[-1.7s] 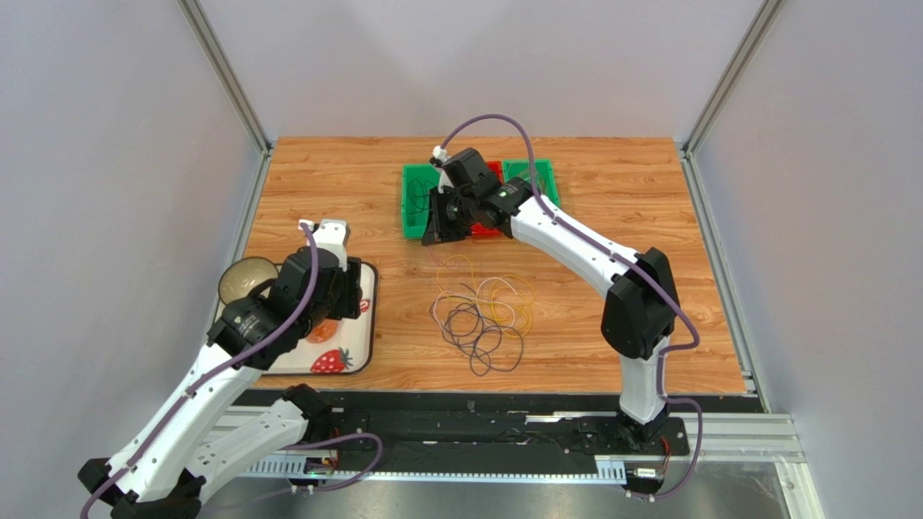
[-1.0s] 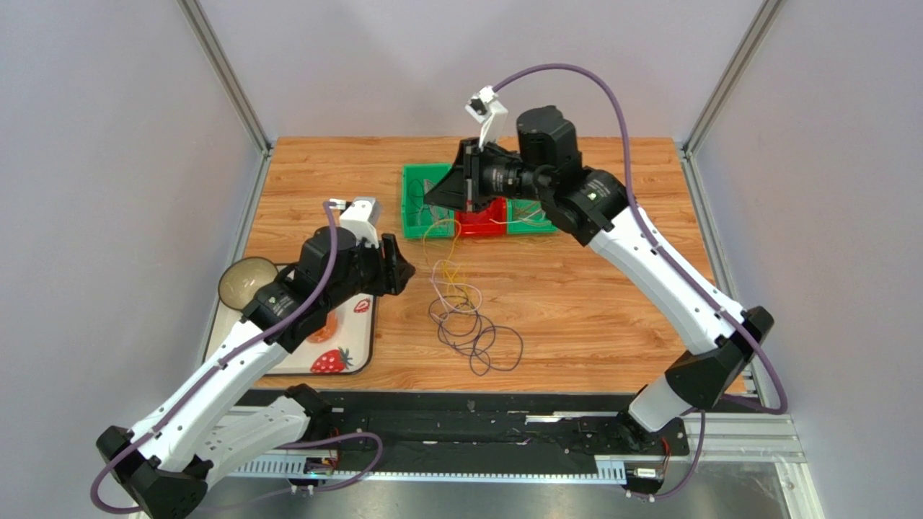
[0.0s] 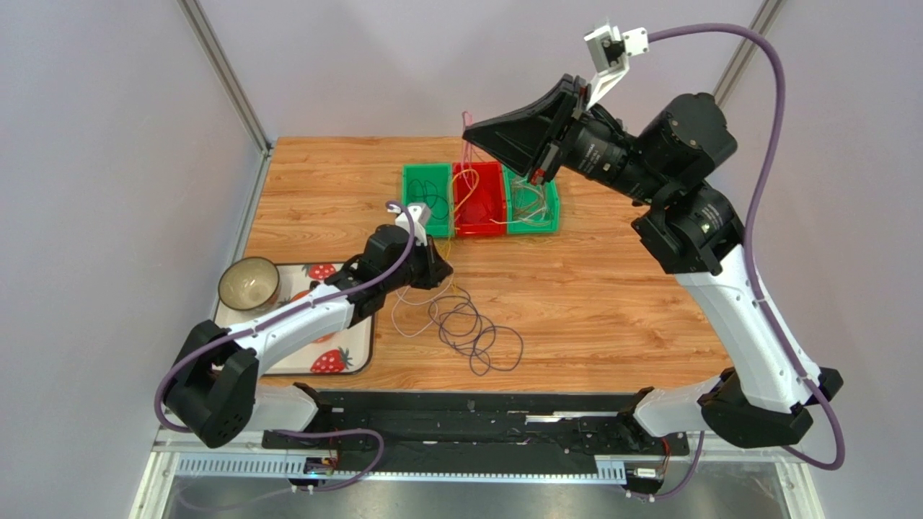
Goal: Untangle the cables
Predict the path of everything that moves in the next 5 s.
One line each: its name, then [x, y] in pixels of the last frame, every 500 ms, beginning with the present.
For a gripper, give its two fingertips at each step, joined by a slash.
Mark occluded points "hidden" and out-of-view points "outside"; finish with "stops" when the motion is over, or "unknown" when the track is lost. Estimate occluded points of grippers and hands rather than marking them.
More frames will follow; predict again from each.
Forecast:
thin red cable: [467, 148] [550, 101] [569, 91] [551, 105] [547, 123] [542, 140] [530, 159] [529, 179] [529, 191] stops
yellow cable: [461, 223] [476, 243] [486, 275] [483, 283] stops
robot's left gripper: [451, 269]/[451, 269] [449, 289]/[449, 289] [437, 283]/[452, 284] [394, 255]/[414, 256] [331, 284]/[353, 285] [315, 297]/[335, 297] stops
robot's right gripper: [466, 128]/[466, 128] [542, 85]/[542, 85] [567, 76]/[567, 76] [533, 96]/[533, 96] [547, 92]/[547, 92] [530, 116]/[530, 116] [518, 130]/[518, 130] [512, 157]/[512, 157] [503, 183]/[503, 183] [519, 184]/[519, 184] [509, 175]/[522, 181]

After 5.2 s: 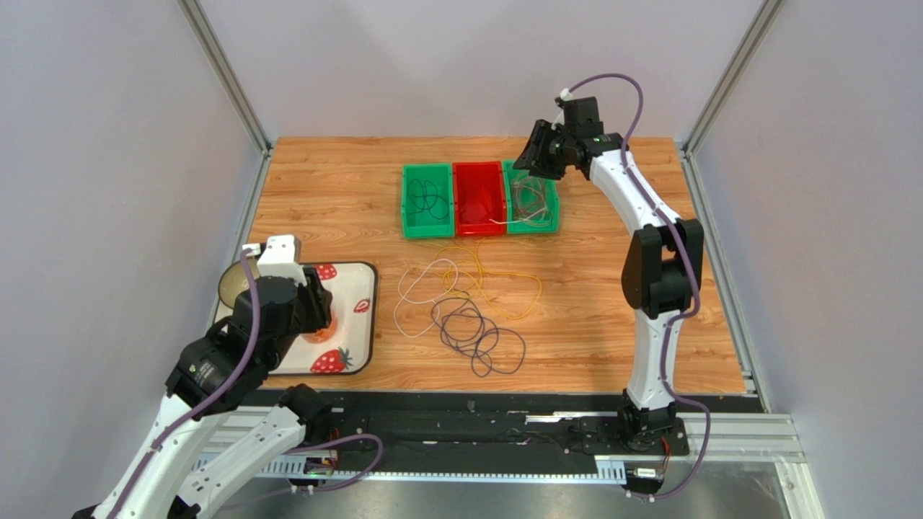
robot's right gripper: [518, 166]/[532, 172] [572, 173]/[583, 181] [569, 192]/[576, 197] [569, 190]/[569, 190] [540, 186]/[540, 186] [530, 188]/[530, 188] [525, 203]/[531, 206] [530, 172]/[546, 178] [538, 177]/[542, 178] [524, 205]/[527, 206] [540, 201]/[544, 203]

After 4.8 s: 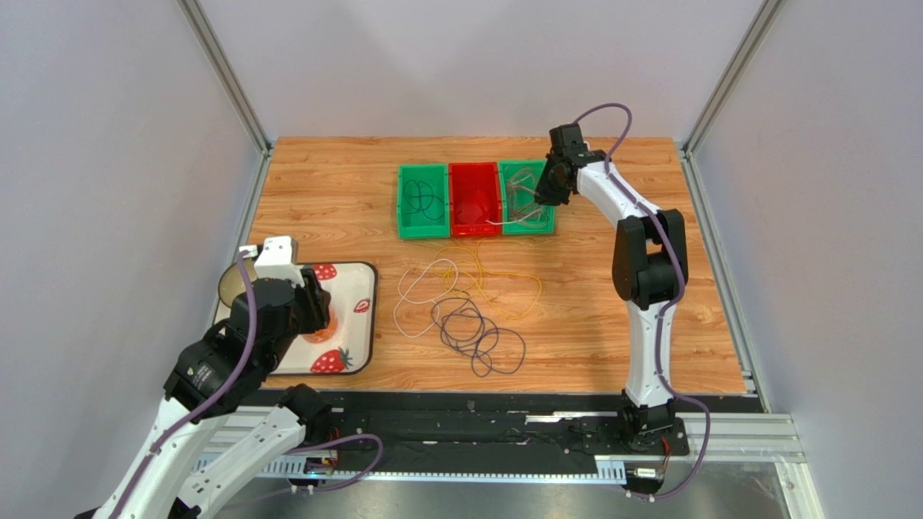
white cable: [425, 297] [425, 297] [425, 297] [425, 297] [425, 297] [425, 297] [425, 297] [420, 291] [417, 274] [419, 259] [424, 256]
robot's left gripper: [310, 295]/[327, 294] [310, 295]/[328, 294] [335, 295]/[370, 296] [388, 274]/[418, 275] [425, 254]/[451, 247] [437, 254]/[458, 242] [439, 259]/[458, 247] [448, 262]/[452, 260] [445, 246]/[445, 246] [444, 218]/[444, 218] [447, 223]/[447, 223]
robot's right gripper: [539, 200]/[542, 202] [523, 192]/[531, 195] [484, 231]/[499, 233] [491, 269]/[506, 269] [493, 268]/[509, 268] [494, 268]/[509, 268] [494, 268]/[509, 268] [494, 268]/[509, 268] [492, 269]/[507, 269] [475, 272]/[488, 272] [465, 255]/[476, 252]

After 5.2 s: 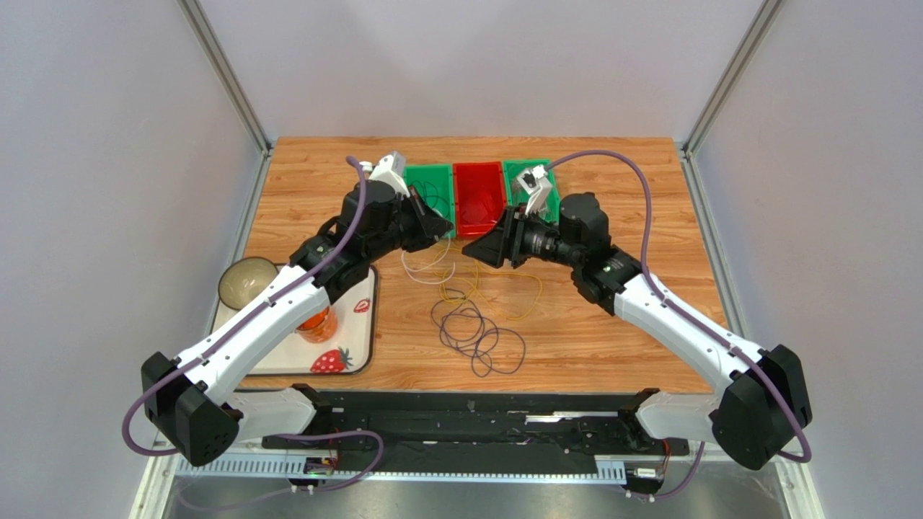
white cable: [427, 258] [440, 261] [440, 261] [445, 245] [429, 191] [430, 188] [438, 182] [437, 195] stops
robot's left gripper: [450, 225]/[450, 225] [456, 227]/[456, 227] [457, 227]/[457, 227] [387, 233]/[417, 227] [316, 276]/[349, 271] [292, 300]/[325, 296] stops
robot's right gripper: [462, 251]/[472, 247] [447, 255]/[457, 250] [449, 247]/[449, 247] [452, 211]/[452, 211] [439, 162]/[439, 162] [440, 156]/[440, 156] [445, 147]/[445, 147] [436, 171]/[436, 171] [431, 194]/[431, 194] [435, 213]/[435, 213] [429, 213]/[439, 211]

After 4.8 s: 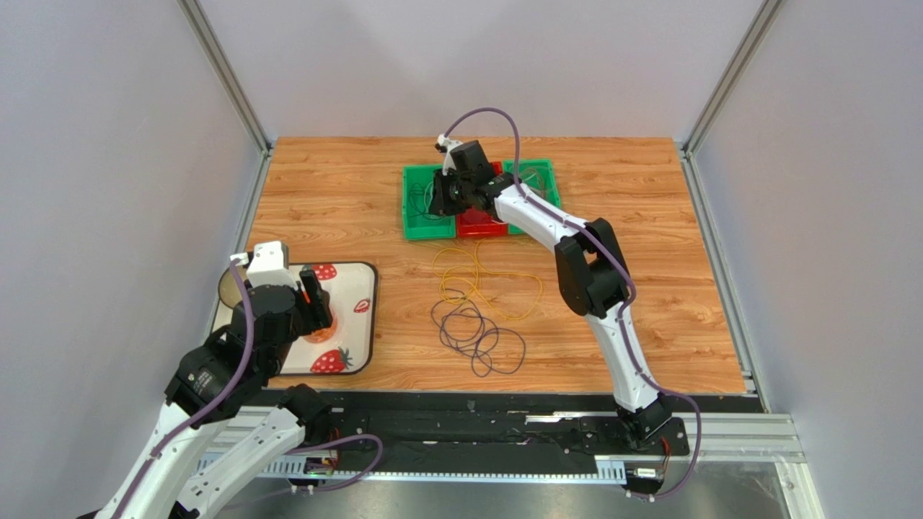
yellow cable: [487, 283] [487, 283] [487, 283] [487, 283] [487, 283] [487, 283] [487, 283] [487, 283] [487, 283] [487, 283] [464, 237]
robot's left gripper: [293, 298]/[326, 293] [294, 298]/[326, 293] [327, 293]/[356, 292] [388, 279]/[410, 278] [415, 292]/[433, 292] [425, 317]/[439, 317] [428, 320]/[440, 319] [425, 321]/[437, 321] [425, 322]/[436, 321] [424, 322]/[435, 322] [420, 309]/[432, 308]
robot's right gripper: [431, 212]/[434, 211] [430, 198]/[443, 195] [468, 220]/[481, 217] [483, 273]/[494, 273] [476, 285]/[487, 285] [476, 287]/[487, 286] [471, 291]/[482, 290] [477, 295]/[488, 294] [479, 300]/[490, 297] [480, 297]/[480, 297] [469, 241]/[469, 241]

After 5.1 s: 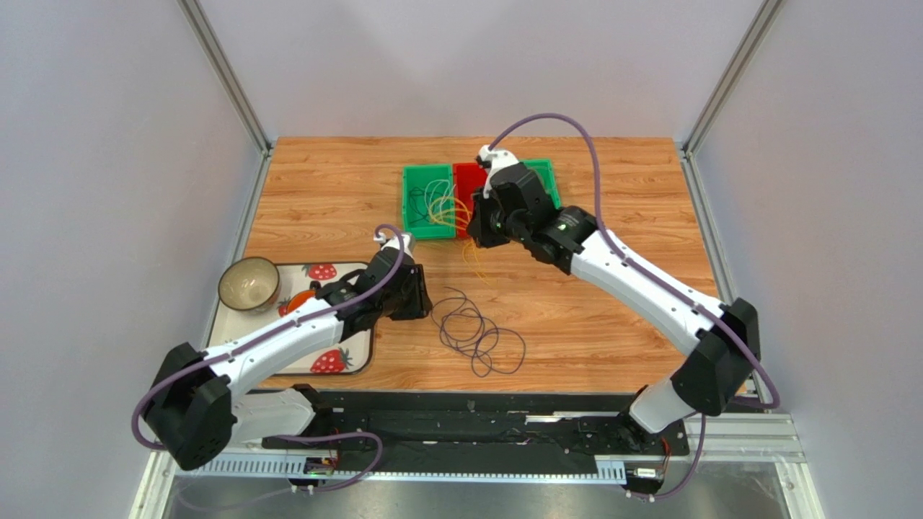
yellow cable: [460, 229] [453, 197] [449, 174] [434, 137] [408, 114] [402, 119] [429, 165] [429, 193] [434, 208] [436, 211] [444, 216]
robot's left gripper: [418, 306]/[430, 305] [366, 287]/[382, 286] [300, 305]/[323, 303] stops
robot's right gripper: [469, 231]/[469, 231] [464, 194]/[464, 194] [458, 156]/[458, 156] [441, 118]/[441, 118] [415, 93]/[415, 93] [410, 97]/[410, 97] [439, 155]/[439, 155] [428, 181]/[428, 181] [430, 197]/[430, 197] [444, 197]/[444, 197] [437, 204]/[449, 201]

